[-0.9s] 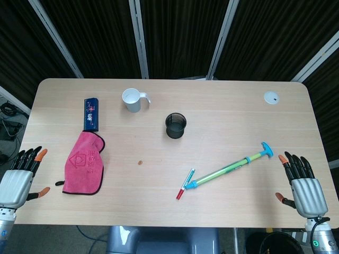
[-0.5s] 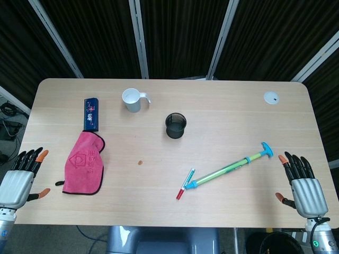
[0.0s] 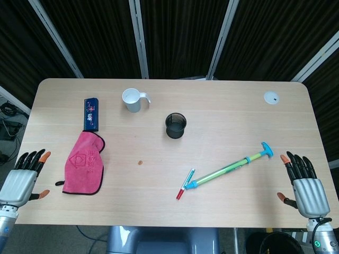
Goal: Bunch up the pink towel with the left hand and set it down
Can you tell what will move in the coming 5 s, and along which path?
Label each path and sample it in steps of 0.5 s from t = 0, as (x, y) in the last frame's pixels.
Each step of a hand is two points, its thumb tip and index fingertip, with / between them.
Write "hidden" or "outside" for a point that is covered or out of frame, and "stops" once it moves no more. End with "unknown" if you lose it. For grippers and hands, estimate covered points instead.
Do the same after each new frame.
pink towel with black trim: (85, 165) (85, 165) (85, 165) (88, 168) (108, 158) (140, 153) (151, 161) (134, 160) (121, 155) (140, 163) (153, 168)
left robot hand: (49, 190)/(50, 152) (53, 179)/(58, 143) (71, 173)/(76, 139) (86, 169)/(92, 144) (108, 156)/(113, 138) (136, 152)/(143, 137) (148, 163)/(156, 149) (131, 164)/(138, 150) (118, 159)/(124, 144) (138, 167)/(145, 153) (149, 169)/(157, 156)

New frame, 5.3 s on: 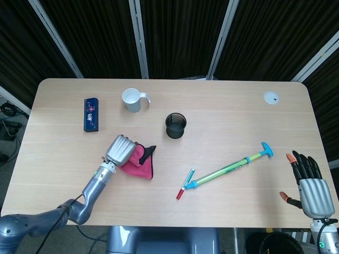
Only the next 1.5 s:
pink towel with black trim: (136, 160) (100, 155) (82, 156) (84, 157)
left robot hand: (130, 159)/(137, 145) (92, 157)/(98, 137) (70, 160)/(75, 132) (65, 162)/(67, 124)
right robot hand: (280, 193)/(287, 154) (275, 191)/(280, 153) (272, 191)/(275, 153) (271, 190)/(274, 153)

